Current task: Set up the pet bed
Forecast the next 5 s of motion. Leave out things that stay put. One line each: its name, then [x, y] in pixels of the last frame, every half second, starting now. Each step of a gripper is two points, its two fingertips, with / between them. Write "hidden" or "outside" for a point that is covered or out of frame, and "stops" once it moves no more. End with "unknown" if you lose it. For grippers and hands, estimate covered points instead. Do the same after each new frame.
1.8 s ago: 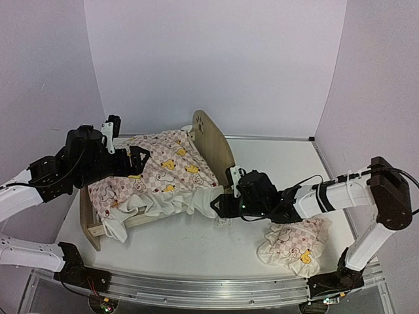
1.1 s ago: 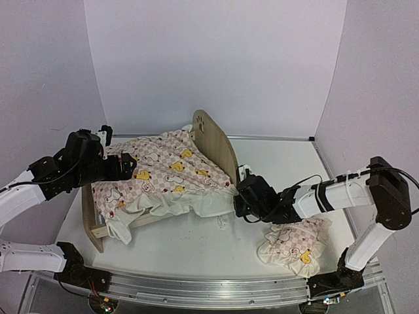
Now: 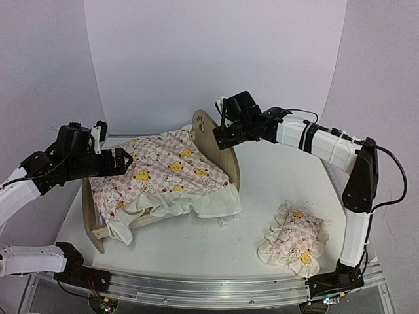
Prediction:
wooden pet bed frame: [164, 181] [183, 177] [208, 171] [231, 166] [253, 169] [260, 171] stops
large ruffled checkered mattress with ties: [160, 178] [179, 175] [205, 168] [229, 160] [248, 166] [252, 167] stops
robot's left gripper: [107, 163]/[132, 160] [128, 158]/[148, 155] [137, 161]/[155, 158] [147, 164]/[165, 159] [179, 187]/[190, 186] [136, 143]/[151, 138] [131, 145]/[147, 141] [140, 159]/[153, 155] [185, 178]/[193, 183] [210, 189]/[216, 194] [209, 181]/[209, 181]
robot's right gripper: [216, 139]/[235, 132] [245, 138]/[249, 137] [294, 142]/[305, 140] [276, 122]/[300, 113] [206, 167]/[223, 153] [204, 214]/[218, 192] [215, 211]/[225, 191] [220, 195]/[221, 194] [223, 185]/[223, 185] [219, 186]/[220, 186] [215, 177]/[216, 176]

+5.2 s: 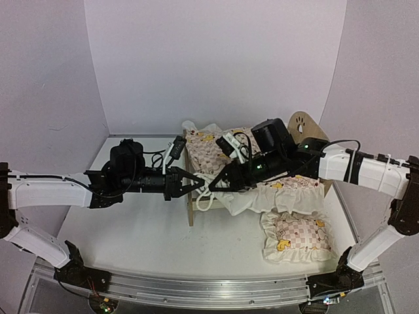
robot's left gripper: [203, 182]/[203, 182] [200, 201]/[200, 201] [191, 206]/[192, 207] [189, 203]/[189, 203] [192, 209]/[193, 209] [191, 209]/[192, 209] [194, 201]/[195, 201] [192, 200]/[193, 201] [195, 207]/[196, 208] [195, 211]/[196, 212] [193, 218]/[197, 224]
robot's right gripper: [210, 188]/[213, 189] [235, 188]/[255, 181] [292, 167]/[313, 164] [293, 165]/[299, 164] [307, 158]/[309, 157] [240, 164]/[259, 157] [187, 222]/[209, 208] [213, 205]/[214, 205] [239, 170]/[239, 170] [233, 171]/[233, 171] [232, 170]/[233, 170]

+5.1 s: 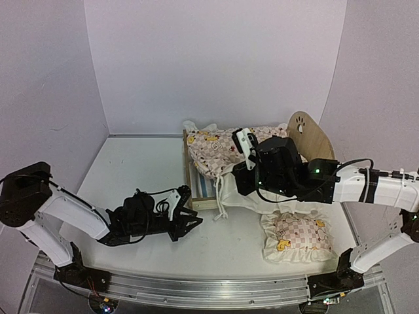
robot's left gripper: [197, 214]/[202, 220] [212, 209]/[215, 214] [214, 209]/[217, 213] [217, 207]/[218, 208] [200, 177]/[200, 177] [198, 178]/[199, 178] [197, 176]/[199, 177] [183, 175]/[193, 182] [198, 176]/[203, 184] [204, 182]/[206, 185] [205, 173]/[205, 174]
robot's right gripper: [232, 169]/[233, 169] [234, 165]/[235, 165] [235, 164]/[235, 164] [234, 165]/[234, 165] [233, 165]/[234, 165] [229, 164]/[229, 164] [220, 161]/[220, 161] [214, 157]/[214, 157] [210, 152]/[210, 151] [209, 151]/[210, 151] [213, 146]/[213, 146]

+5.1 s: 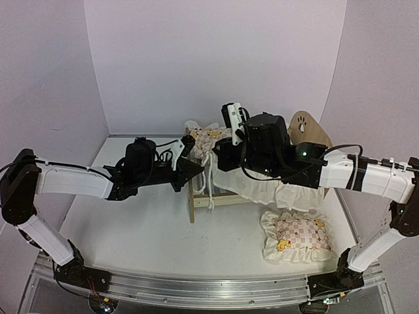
robot's left gripper: [202, 168]/[202, 168] [191, 155]/[191, 156] [192, 168]/[192, 168] [171, 175]/[185, 183] [154, 186]/[168, 187] [160, 190]/[172, 191] [171, 191]/[184, 198] [175, 185]/[192, 191] [176, 183]/[193, 189] [172, 182]/[190, 187] [164, 181]/[182, 185]
robot's right gripper: [213, 146]/[213, 146] [211, 148]/[212, 148] [207, 154]/[208, 153] [205, 164]/[205, 164] [219, 156]/[219, 156] [201, 169]/[201, 169] [193, 171]/[195, 170] [194, 192]/[209, 188] [212, 220]/[226, 211] [210, 219]/[213, 217] [202, 215]/[206, 213]

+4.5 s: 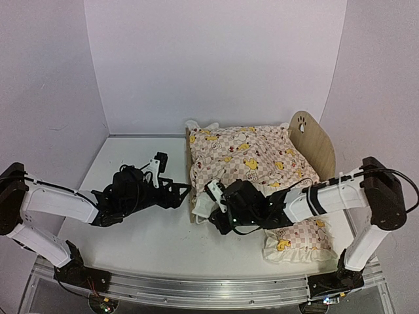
robot's left gripper: [172, 182]/[190, 187] [164, 181]/[182, 185] [157, 178]/[175, 182] [152, 176]/[170, 180] [149, 176]/[167, 179] [153, 180]/[170, 184] [165, 199]/[179, 202] [165, 201]/[178, 204] [162, 198]/[175, 202] [159, 194]/[170, 198] [155, 189]/[166, 192]
robot's right gripper: [210, 219]/[213, 217] [202, 215]/[206, 213] [195, 213]/[202, 209] [200, 214]/[206, 211] [205, 217]/[205, 217] [204, 226]/[205, 226] [210, 225]/[217, 221] [204, 221]/[211, 217] [199, 212]/[205, 209] [196, 213]/[202, 210] [196, 213]/[201, 211]

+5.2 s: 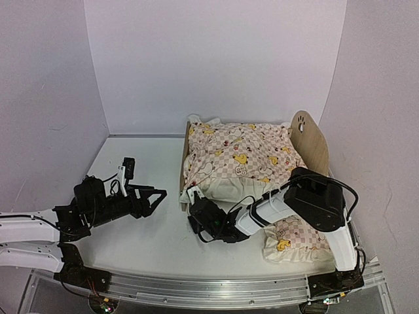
robot's left gripper: [154, 189]/[165, 192] [149, 188]/[162, 191] [164, 210]/[174, 209] [184, 226]/[190, 222] [190, 220]/[190, 219] [185, 215]/[185, 215] [184, 216]/[185, 215] [185, 223]/[185, 222] [187, 225]/[187, 225] [185, 223]/[186, 223] [184, 223]/[184, 223]
robot's right gripper: [195, 212]/[198, 210] [201, 219]/[202, 218] [193, 234]/[194, 234] [186, 232]/[186, 232] [187, 234]/[189, 231] [189, 205]/[206, 182] [189, 198]/[193, 186] [203, 173]/[205, 170] [197, 177]/[213, 165] [203, 229]/[216, 215] [197, 226]/[207, 213]

